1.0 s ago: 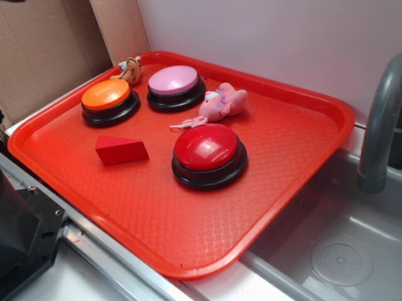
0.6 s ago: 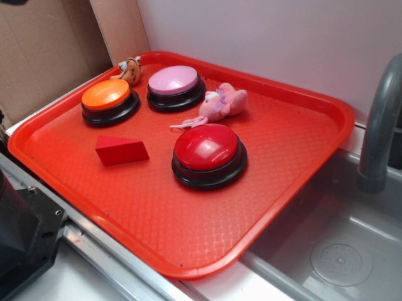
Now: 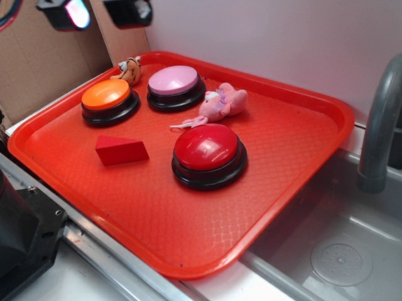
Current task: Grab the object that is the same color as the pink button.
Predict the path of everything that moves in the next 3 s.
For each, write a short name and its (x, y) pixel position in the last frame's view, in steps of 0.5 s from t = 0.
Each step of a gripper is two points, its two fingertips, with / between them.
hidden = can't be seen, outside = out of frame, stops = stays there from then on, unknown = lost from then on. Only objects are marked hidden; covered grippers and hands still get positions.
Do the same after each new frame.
pink plush toy: (221, 105) (221, 105) (221, 105) (224, 103) (226, 102) (197, 77) (168, 48)
robot's right gripper: (88, 32)/(137, 27) (165, 81)/(212, 75) (199, 116)/(244, 116) (205, 120)/(249, 120) (212, 121)/(238, 120) (193, 96)/(215, 96) (127, 44)/(146, 48)

